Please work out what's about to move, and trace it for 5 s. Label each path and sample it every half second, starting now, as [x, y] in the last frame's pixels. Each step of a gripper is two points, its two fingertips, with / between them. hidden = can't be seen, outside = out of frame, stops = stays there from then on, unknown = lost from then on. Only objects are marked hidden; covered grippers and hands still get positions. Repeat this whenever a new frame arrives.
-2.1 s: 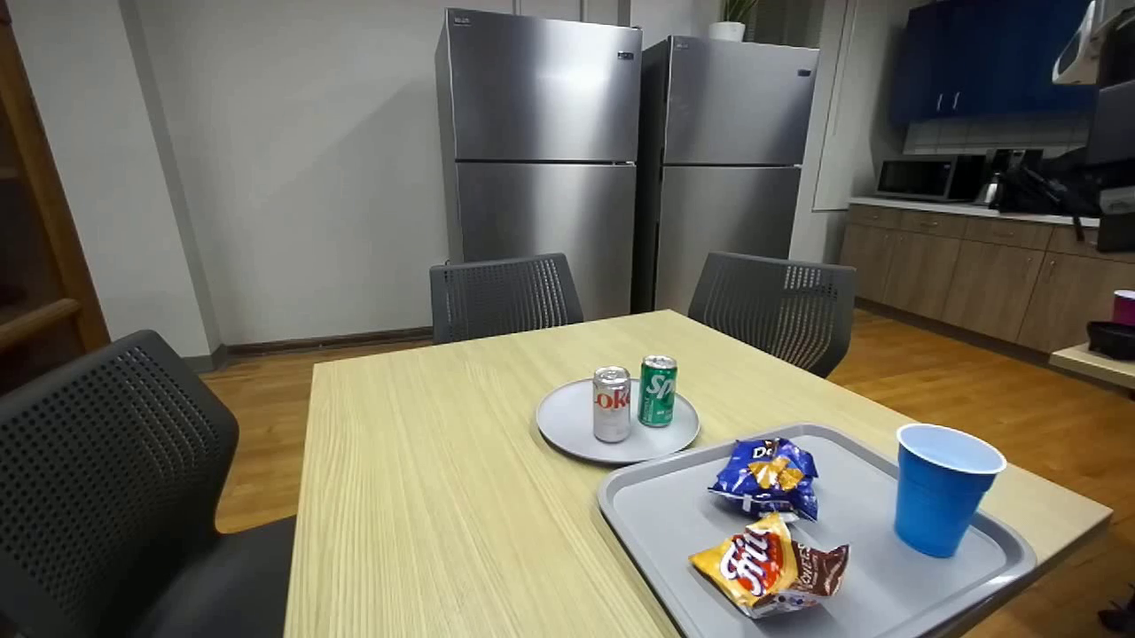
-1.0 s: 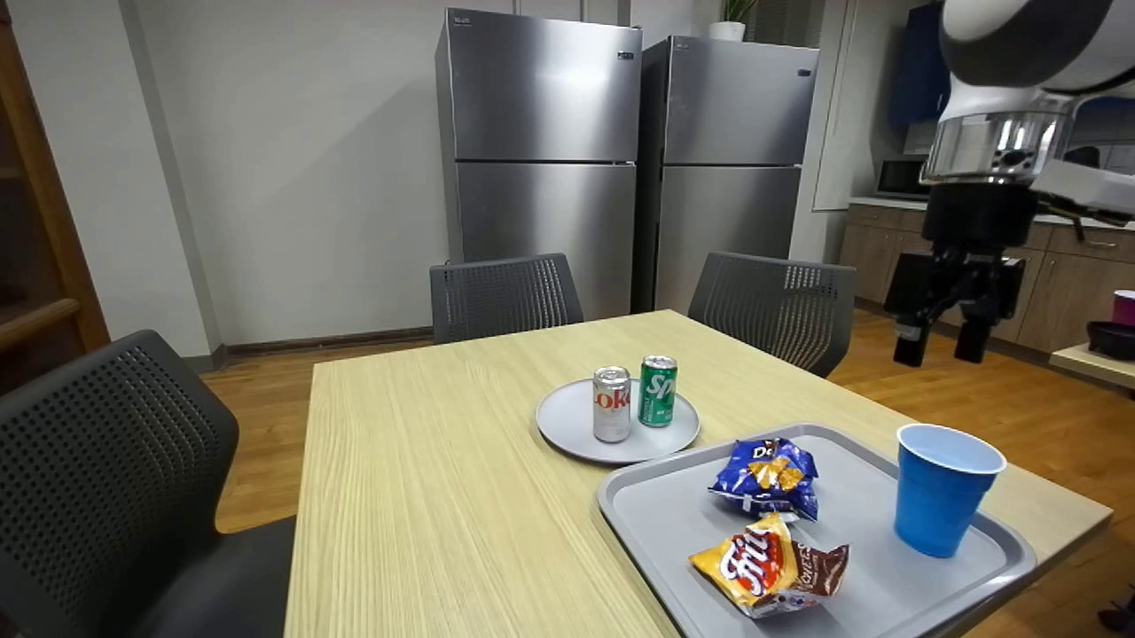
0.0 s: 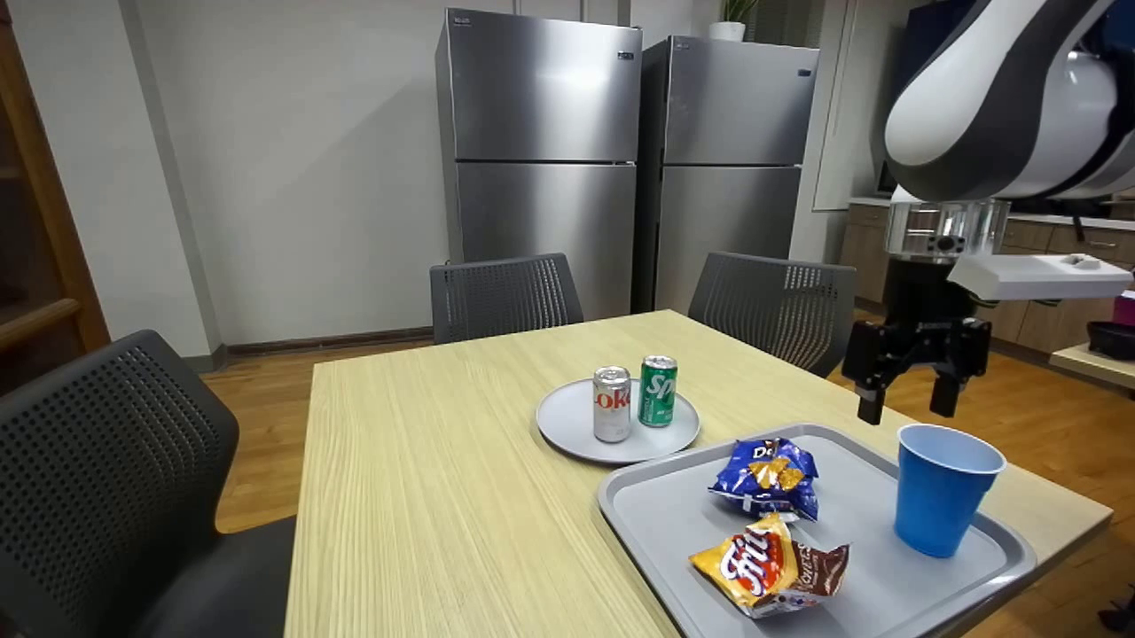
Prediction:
blue plastic cup: [944, 489] [944, 489] [944, 489] [940, 490] [935, 488] [949, 453] [991, 421] [1015, 423] [1021, 438] [1017, 450] [1014, 452]
gripper: [937, 412]/[874, 422] [942, 438]/[875, 447] [941, 452]/[873, 460] [920, 467]/[889, 471] [906, 466]/[902, 466] [921, 429]/[917, 430] [962, 397]/[958, 397] [984, 398]/[979, 399] [990, 414]/[985, 415] [983, 428]/[979, 428] [996, 416]/[953, 417]

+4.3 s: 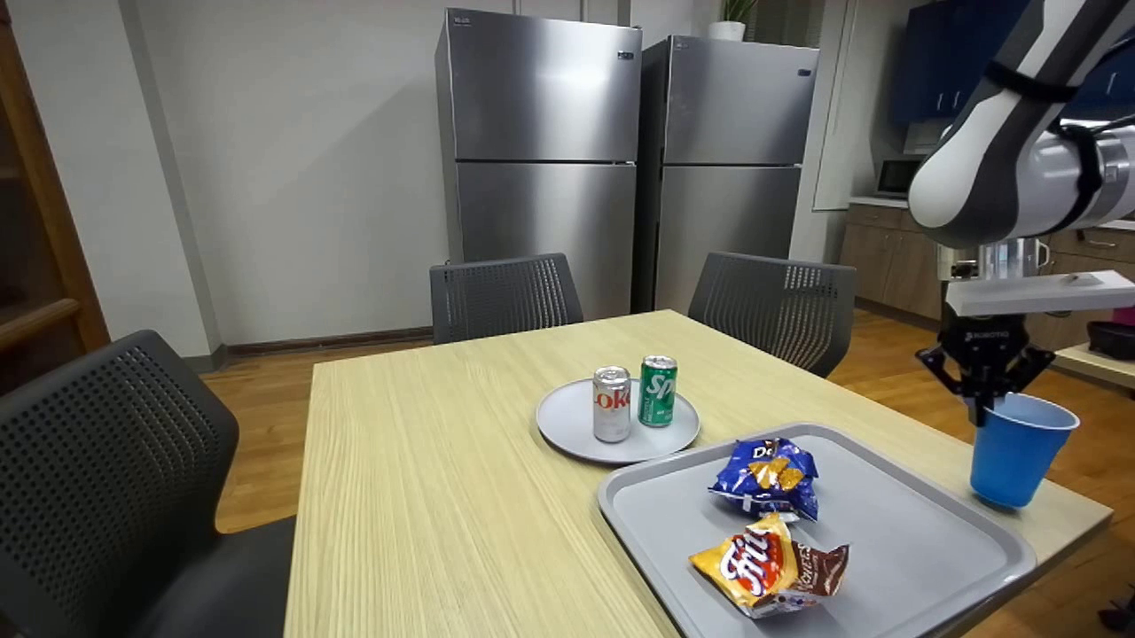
gripper: [986, 424]/[981, 425] [989, 426]/[968, 426] [1002, 399]/[935, 401] [980, 361]/[903, 363] [906, 355]/[833, 351] [864, 365]/[792, 357] [862, 374]/[789, 366] [846, 409]/[772, 401] [840, 429]/[765, 421] [836, 443]/[761, 436] [827, 454]/[763, 449]

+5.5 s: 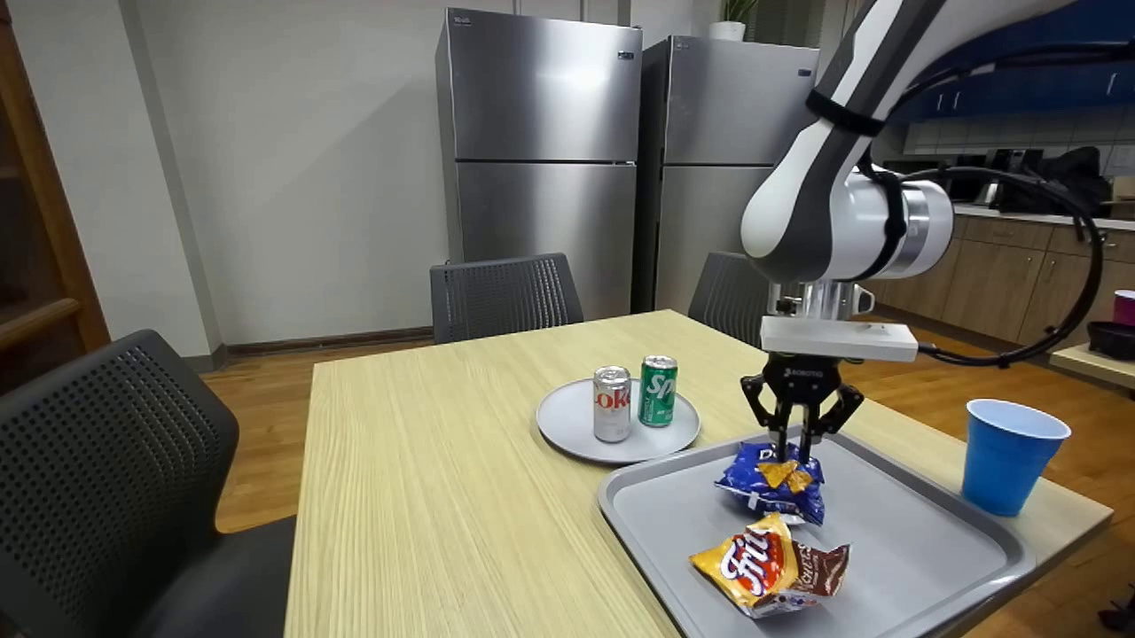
blue Doritos chip bag: [775, 482] [781, 480] [795, 453] [819, 425] [844, 407] [872, 403] [897, 406] [901, 414] [905, 423] stops
gripper: [805, 461]/[781, 459] [792, 459]/[791, 459] [800, 430]/[800, 430] [824, 402]/[824, 402] [850, 385]/[849, 385] [879, 382]/[878, 382] [904, 386]/[904, 386] [908, 395]/[908, 395] [918, 399]/[895, 393] [930, 380]/[870, 366] [905, 362]/[837, 349]

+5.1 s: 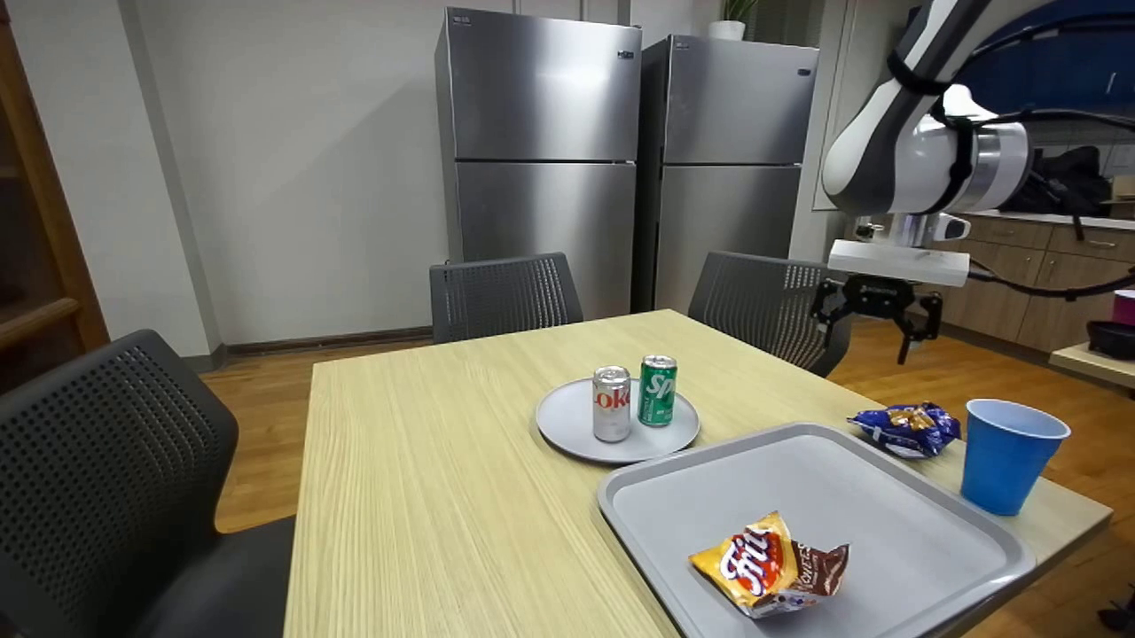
gripper: [900, 362]/[831, 350] [852, 376]/[784, 370] [822, 397]/[758, 399] [820, 404]/[758, 408] [821, 404]/[758, 408] [811, 408]/[754, 420] [788, 432]/[740, 455] [784, 459]/[740, 488] [787, 486]/[744, 520] [797, 508]/[756, 546] [804, 523]/[762, 562]

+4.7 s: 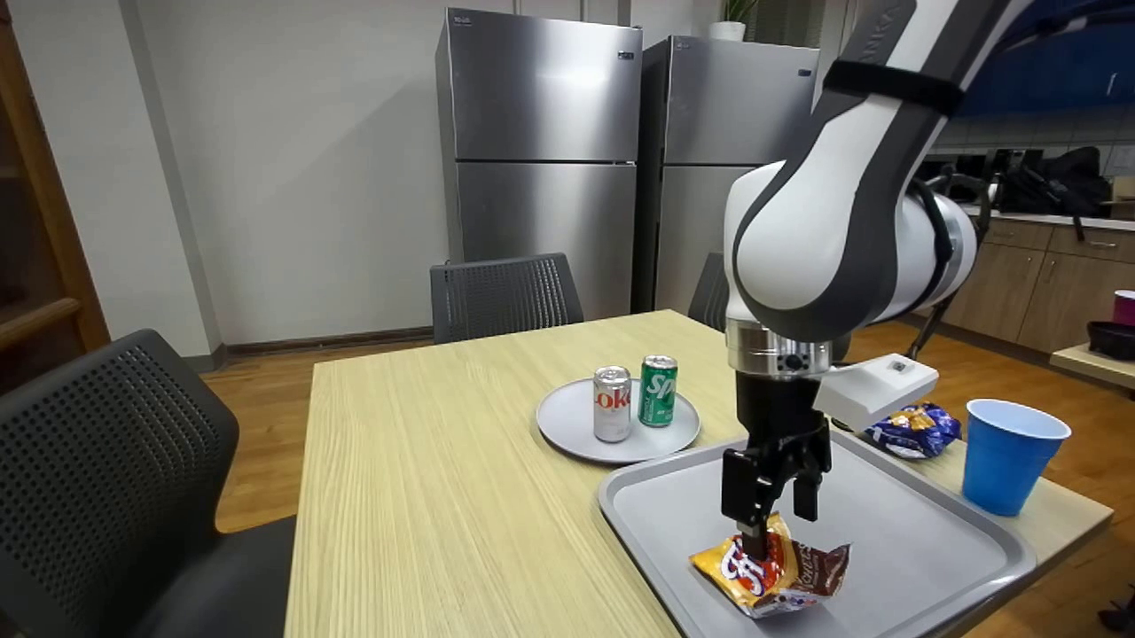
orange and brown Fritos bag: [770, 569] [769, 571] [764, 574] [761, 572] [747, 553] [711, 510] [662, 497] [612, 515] [572, 556] [550, 584] [550, 596]
gripper: [801, 517]/[760, 555] [802, 532]/[767, 565] [790, 551]/[781, 561] [786, 556]/[785, 556] [769, 536]/[768, 536] [731, 489]/[731, 489] [681, 476]/[681, 476] [633, 486]/[632, 486] [588, 526]/[587, 527] [570, 568]/[570, 569] [576, 572]/[561, 599]

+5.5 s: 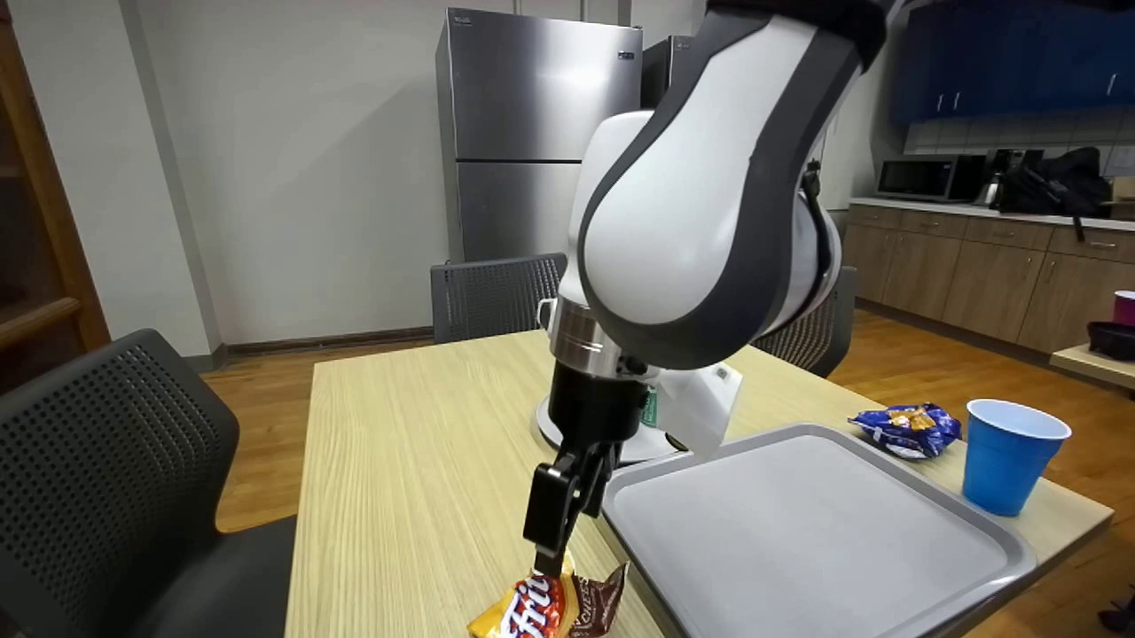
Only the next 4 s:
gripper: [583, 512]/[551, 568] [628, 428]/[592, 470] [646, 418]/[610, 455] [656, 415]/[619, 449] [677, 387]/[631, 407] [688, 358]/[637, 368] stops

